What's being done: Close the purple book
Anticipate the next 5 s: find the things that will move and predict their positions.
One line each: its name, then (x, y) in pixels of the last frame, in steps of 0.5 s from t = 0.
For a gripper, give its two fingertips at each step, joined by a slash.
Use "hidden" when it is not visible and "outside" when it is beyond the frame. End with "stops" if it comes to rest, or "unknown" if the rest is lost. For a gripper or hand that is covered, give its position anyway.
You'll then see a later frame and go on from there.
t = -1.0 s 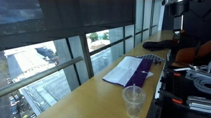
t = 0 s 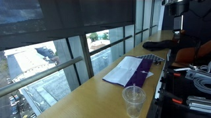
purple book: (130, 71) (130, 71) (130, 71) (130, 71) (130, 71) (130, 71) (130, 71) (130, 71) (129, 73) (134, 68) (138, 63)
gripper: (178, 35)/(177, 38) (178, 35)/(177, 38) (166, 37)/(163, 41) (147, 40)/(142, 44) (137, 45)/(133, 47) (135, 50)/(132, 52) (134, 54)/(131, 55) (133, 57)/(130, 59) (130, 58)/(129, 58) (128, 55)/(127, 55) (132, 43)/(132, 43)

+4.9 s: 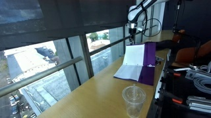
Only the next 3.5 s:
purple book: (138, 64) (137, 55) (136, 56) (135, 61) (135, 65) (136, 70) stops
gripper: (131, 45)/(131, 45) (130, 35)/(130, 35) (125, 40)/(125, 40) (124, 44)/(124, 44) (125, 47)/(125, 49) (130, 39)/(128, 41) (144, 30)/(141, 31) (157, 27)/(154, 29)

